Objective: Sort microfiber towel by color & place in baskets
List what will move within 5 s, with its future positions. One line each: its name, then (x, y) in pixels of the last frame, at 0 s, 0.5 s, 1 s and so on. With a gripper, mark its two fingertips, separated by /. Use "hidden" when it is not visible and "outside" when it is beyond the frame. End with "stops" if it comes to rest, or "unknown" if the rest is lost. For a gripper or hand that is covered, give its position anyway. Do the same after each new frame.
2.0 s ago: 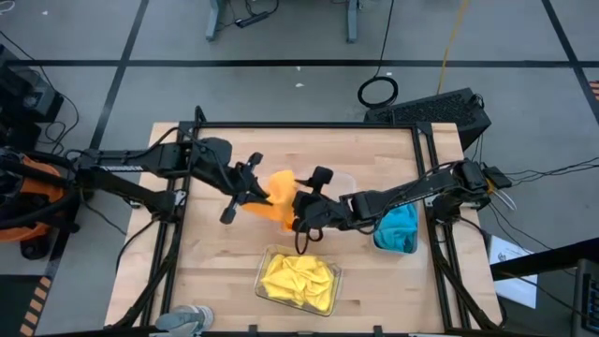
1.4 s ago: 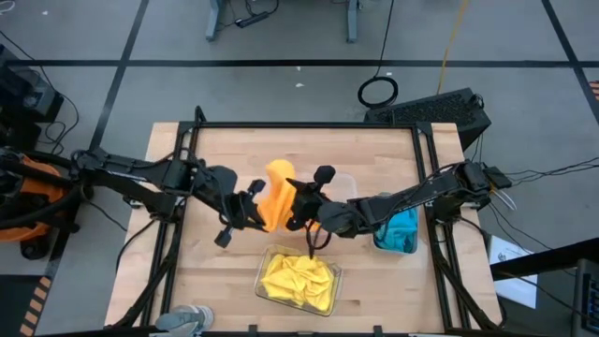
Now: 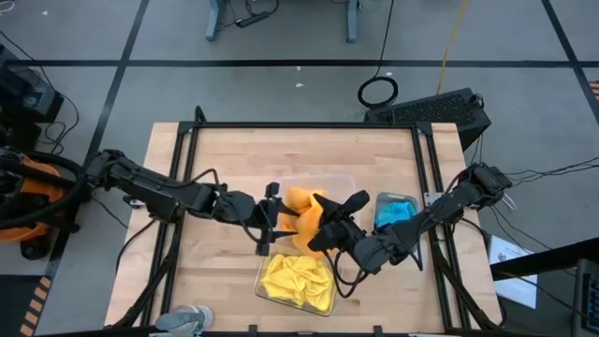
robot's left gripper: (300, 215)/(297, 232) (302, 204)/(300, 228) (302, 200)/(301, 232) (309, 199)/(307, 230) (307, 221)/(307, 223) (304, 202)/(304, 203) (303, 198)/(303, 199) (303, 206)/(303, 207) (301, 213)/(301, 214) (301, 214)/(300, 218) (297, 211)/(295, 226)
robot's right gripper: (314, 195)/(314, 195) (315, 200)/(315, 200) (314, 196)/(314, 196) (308, 198)/(308, 198) (308, 200)/(311, 196) (309, 222)/(317, 209) (311, 226)/(319, 213) (306, 213)/(314, 201) (297, 219)/(301, 209) (302, 211)/(302, 210) (307, 205)/(307, 205)

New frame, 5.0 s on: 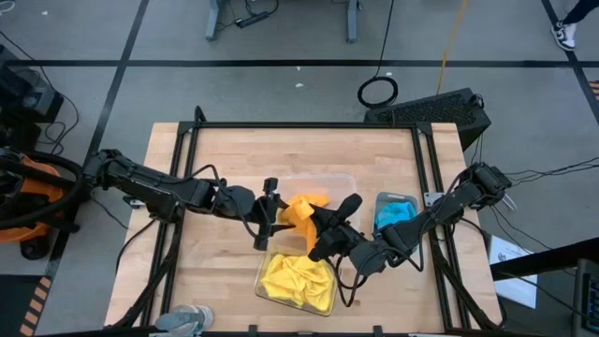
robot's left gripper: (297, 211)/(295, 226) (299, 214)/(299, 215) (301, 210)/(301, 211) (302, 210)/(302, 210) (302, 208)/(302, 209) (301, 213)/(301, 213) (300, 218)/(300, 218) (291, 210)/(289, 225) (289, 207)/(287, 225) (297, 210)/(296, 229) (287, 224)/(285, 245)
robot's right gripper: (307, 205)/(307, 205) (303, 219)/(303, 218) (302, 244)/(305, 233) (315, 249)/(321, 230) (326, 241)/(337, 221) (302, 227)/(308, 206) (298, 225)/(300, 212) (316, 208)/(317, 205) (330, 202)/(332, 197) (327, 213)/(332, 200) (325, 220)/(329, 206)

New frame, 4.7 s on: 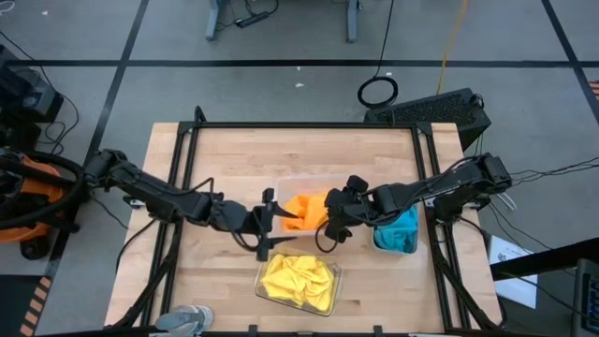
robot's left gripper: (298, 218)/(297, 237) (271, 221)/(269, 241) (260, 226)/(260, 227) (251, 214)/(251, 215) (242, 203)/(242, 203) (239, 201)/(239, 201) stops
robot's right gripper: (328, 214)/(334, 201) (334, 238)/(335, 227) (361, 230)/(361, 229) (368, 223)/(368, 223) (362, 223)/(362, 223) (360, 223)/(360, 223) (363, 223)/(363, 223) (366, 221)/(366, 221) (368, 219)/(368, 219) (378, 211)/(378, 211) (379, 209)/(379, 209)

